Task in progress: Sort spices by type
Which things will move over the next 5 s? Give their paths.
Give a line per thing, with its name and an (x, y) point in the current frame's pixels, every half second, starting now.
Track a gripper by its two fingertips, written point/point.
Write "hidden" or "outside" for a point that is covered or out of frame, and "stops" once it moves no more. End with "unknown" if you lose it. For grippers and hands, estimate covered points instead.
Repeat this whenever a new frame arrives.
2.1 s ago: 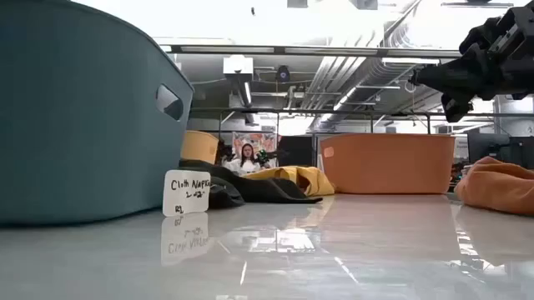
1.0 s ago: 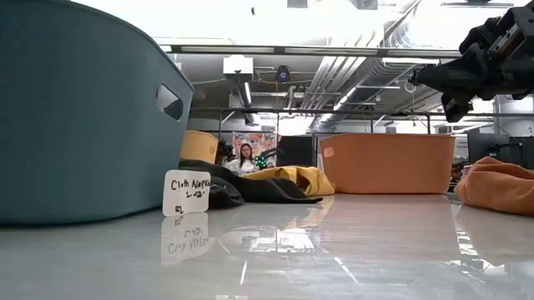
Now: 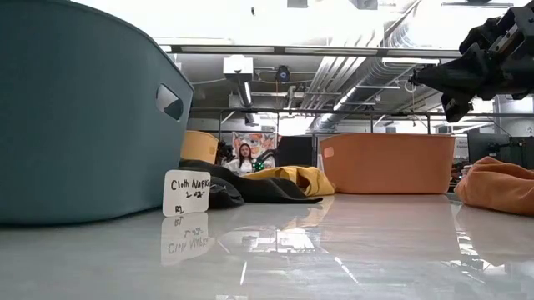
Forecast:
robot's left gripper: (130, 61)/(130, 61) (130, 61)/(130, 61) (130, 61)/(130, 61) (130, 61)/(130, 61) (130, 61)/(130, 61) (130, 61)/(130, 61) (128, 7)/(128, 7) outside (139, 45)/(146, 37) (109, 96)/(119, 100) (123, 114)/(133, 114)

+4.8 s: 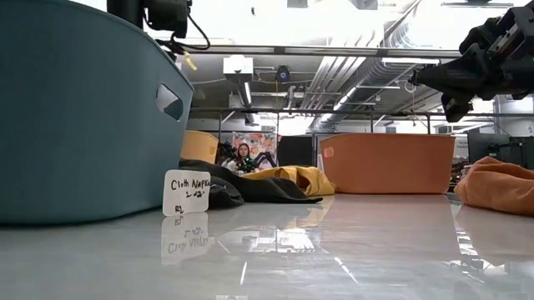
robot's left gripper: (128, 107)/(137, 108) (120, 115)/(132, 115) (123, 116)/(134, 115) (119, 120)/(132, 117) (116, 131)/(129, 133) (104, 132)/(114, 134) (132, 112)/(141, 109) (137, 77)/(149, 78) (113, 99)/(128, 103) (119, 122)/(136, 126) (120, 129)/(138, 133)

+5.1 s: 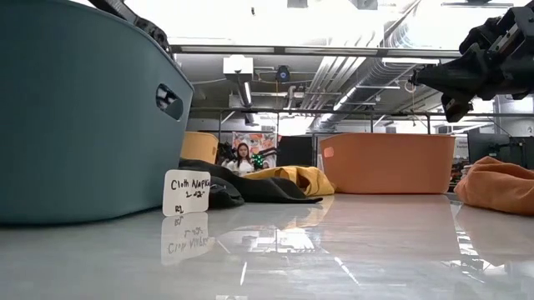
robot's left gripper: (111, 134)/(129, 139) (110, 134)/(127, 139) (105, 131)/(123, 139) (110, 131)/(132, 136) (145, 103)/(167, 104) (174, 53)/(182, 26) outside outside outside outside outside

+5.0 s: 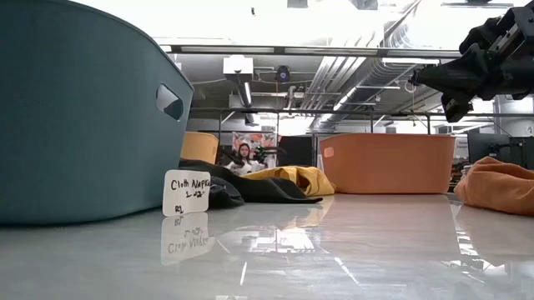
teal plastic bin: (87, 116) (87, 116) (87, 116) (88, 116) (88, 116) (88, 116) (90, 122) (94, 136) (92, 140) stops
white handwritten label: (186, 193) (186, 193) (186, 193) (189, 193) (189, 193) (189, 193) (166, 194) (108, 197) stops
spice jar: hidden hidden hidden hidden hidden hidden hidden (204, 13) (193, 47) (169, 90) hidden
dark cloth napkin: (238, 186) (238, 186) (238, 186) (238, 186) (238, 186) (238, 186) (227, 185) (200, 183) stops
robot's left gripper: outside outside outside outside outside outside outside outside (178, 25)/(192, 29) (160, 80)/(176, 80) (155, 102)/(169, 106)

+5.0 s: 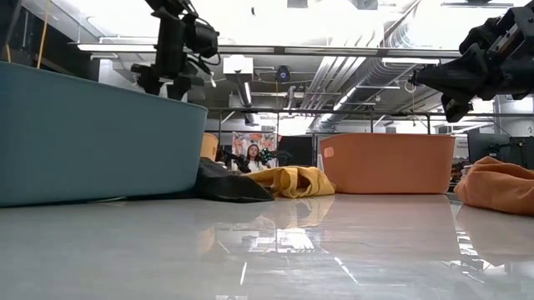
robot's left gripper: (155, 102)/(169, 106) (141, 119)/(158, 122) (138, 122)/(158, 124) (128, 130)/(148, 134) (136, 132)/(156, 135) (133, 132)/(153, 135) (134, 122)/(153, 125) (167, 116)/(186, 111) (173, 80)/(184, 68) (163, 83)/(163, 83) (145, 115)/(145, 115)

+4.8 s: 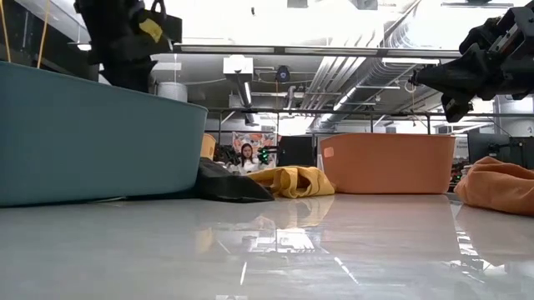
teal plastic bin: (92, 140) (93, 139) (85, 134) (77, 129) (70, 127) (68, 127) stops
robot's left gripper: (149, 108)/(149, 108) (121, 109)/(121, 109) outside outside outside (29, 43)/(29, 43) (95, 99)/(95, 99) (69, 68)/(69, 68) (84, 42)/(84, 42) (202, 0)/(202, 0) outside

